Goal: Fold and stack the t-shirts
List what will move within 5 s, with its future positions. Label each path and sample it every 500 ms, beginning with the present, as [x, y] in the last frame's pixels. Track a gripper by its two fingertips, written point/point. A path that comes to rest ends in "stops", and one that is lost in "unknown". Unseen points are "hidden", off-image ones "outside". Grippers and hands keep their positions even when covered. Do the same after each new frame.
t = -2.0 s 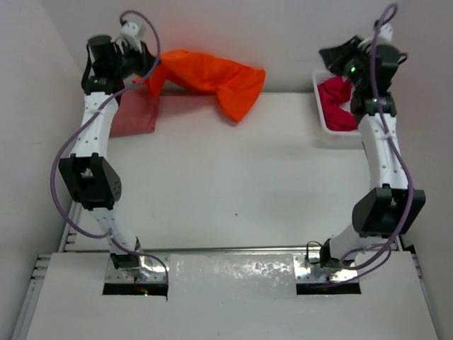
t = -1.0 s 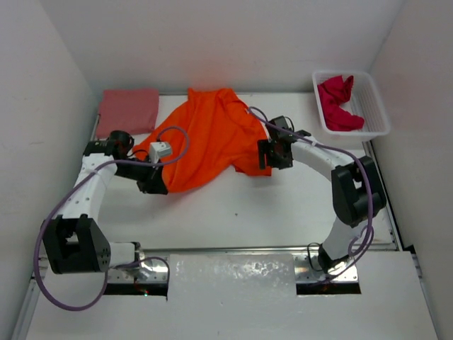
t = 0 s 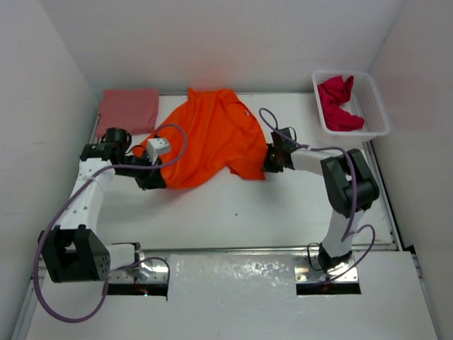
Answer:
orange t-shirt: [210, 138] [228, 164] [229, 169] [227, 167] [226, 148] [237, 99] [245, 118] [236, 162] [235, 157] stops
robot's left gripper: [166, 185]/[166, 185] [167, 184]/[167, 184] [170, 188]/[170, 188] [170, 186]/[170, 186] [171, 126]/[171, 126] [163, 30]/[163, 30] [170, 142]/[170, 142] [162, 198]/[162, 198] [164, 177]/[164, 177] [164, 177]/[165, 177] [141, 161]/[153, 163]
robot's right gripper: [262, 169]/[262, 169] [283, 216]/[283, 216] [279, 222]/[297, 224] [271, 223]/[271, 223] [279, 138]/[279, 138] [327, 29]/[327, 29] [300, 158]/[300, 158] [290, 206]/[290, 206] [290, 177]/[290, 177] [287, 173]/[288, 173] [295, 157]/[310, 159]

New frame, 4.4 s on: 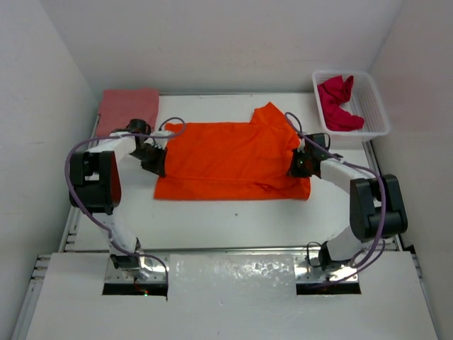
orange t-shirt: [235, 157] [236, 158] [236, 158] [237, 161] [237, 183] [237, 186] [237, 186] [237, 186] [235, 191] [233, 199] [232, 205]
robot's left gripper: [164, 176]/[164, 176] [142, 157]/[158, 161] [150, 186]/[165, 188] [164, 187]/[164, 187] [152, 206]/[155, 207] [139, 143]/[151, 147] [159, 138]/[171, 139] [168, 142]/[178, 142] [179, 148]/[179, 148] [166, 165]/[166, 165] [161, 188]/[161, 188]
robot's right gripper: [288, 173]/[288, 173] [293, 152]/[308, 154] [296, 193]/[312, 200] [302, 193]/[302, 193] [302, 224]/[307, 227] [307, 151]/[320, 155] [280, 126]/[293, 129] [268, 130]/[277, 132] [277, 137]/[277, 137] [295, 177]/[295, 177] [295, 204]/[295, 204]

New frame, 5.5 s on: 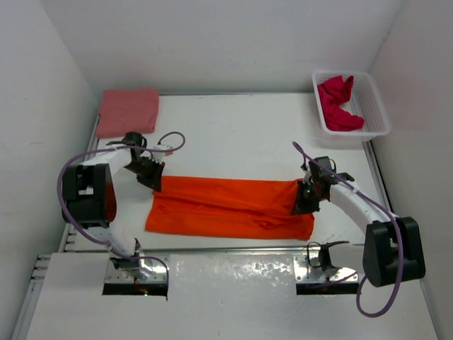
orange t-shirt: [231, 208] [229, 207] [228, 207] [227, 207] [226, 207] [226, 205] [225, 200] [225, 195] [225, 189] [226, 175] [228, 161]
robot's left gripper: [160, 190]/[160, 190] [161, 181]/[161, 181] [154, 184]/[161, 187] [154, 167]/[158, 171] [152, 202]/[158, 214] [154, 208]/[154, 208] [152, 206]/[154, 208] [145, 169]/[154, 177] [144, 170]/[155, 175] [128, 171]/[141, 173] [141, 174]/[153, 178]
robot's right gripper: [291, 212]/[291, 212] [291, 189]/[291, 189] [291, 183]/[302, 186] [305, 184]/[308, 184] [288, 215]/[296, 217] [291, 223]/[291, 223] [294, 193]/[295, 193] [300, 183]/[312, 186] [296, 200]/[299, 201] [288, 156]/[288, 156] [275, 114]/[277, 115]

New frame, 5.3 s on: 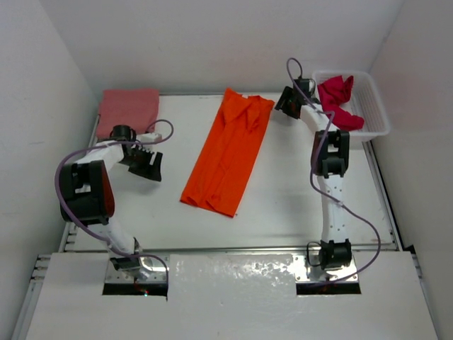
orange t-shirt: [229, 152] [229, 152] [229, 152] [237, 158] [245, 166] stops
robot's left gripper: [149, 175]/[160, 180] [161, 172]/[166, 177] [164, 178]/[168, 186] [164, 179]/[168, 188] [213, 215]/[205, 226] [216, 214]/[207, 224] [222, 228]/[214, 234] [223, 228]/[219, 231] stops
robot's right gripper: [278, 105]/[288, 111] [256, 143]/[270, 147] [231, 207]/[243, 211] [240, 213]/[240, 213] [269, 221]/[269, 221] [269, 224]/[279, 226] [269, 223]/[279, 226] [285, 200]/[295, 200] [230, 208]/[235, 204] [219, 223]/[223, 219] [228, 221]/[228, 221]

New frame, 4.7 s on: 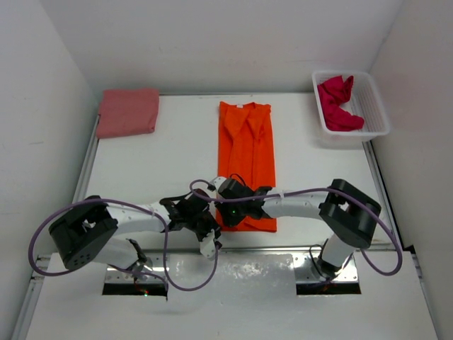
orange t-shirt: [246, 168] [246, 168] [246, 168] [246, 169] [246, 169] [246, 170] [247, 163] [248, 151] [248, 148] [248, 146] [248, 144]
robot's left gripper: [221, 230]/[221, 230] [221, 230]/[221, 230] [221, 230]/[221, 230] [221, 230]/[221, 230] [221, 230]/[221, 230] [221, 231]/[221, 231] [229, 192]/[229, 192] [225, 159]/[225, 159] [225, 140]/[225, 140] [225, 139]/[225, 139] [217, 131]/[221, 139]
robot's right gripper: [223, 222]/[225, 221] [231, 220]/[231, 220] [253, 225]/[253, 225] [245, 215]/[256, 211] [268, 226]/[278, 228] [269, 229]/[269, 229] [268, 185]/[268, 185] [269, 152]/[269, 152] [269, 143]/[269, 143] [269, 141]/[269, 141] [275, 124]/[283, 126]

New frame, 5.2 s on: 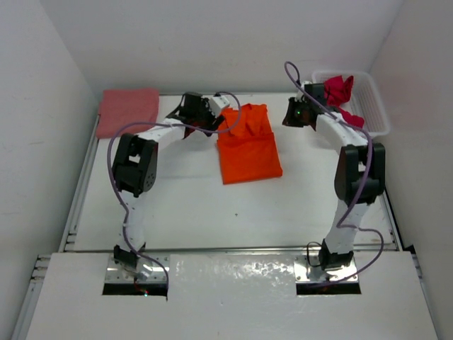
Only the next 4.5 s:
orange t-shirt: [248, 144] [248, 144] [248, 143] [247, 143] [248, 144] [248, 165] [244, 176] [243, 174] [247, 165] [249, 160]
robot's left gripper: [210, 118]/[217, 127] [222, 155]/[223, 165] [227, 176]/[224, 191] [230, 173]/[229, 183] [229, 179]/[229, 179] [218, 194]/[218, 194] [215, 186]/[215, 186] [215, 159]/[215, 159] [215, 148]/[218, 152] [201, 107]/[211, 112]
robot's right gripper: [283, 121]/[285, 122] [267, 141]/[267, 141] [271, 138]/[281, 141] [272, 171]/[282, 174] [277, 173]/[277, 173] [280, 198]/[280, 198] [277, 183]/[277, 183] [273, 159]/[273, 159] [271, 142]/[274, 143] [281, 115]/[288, 118]

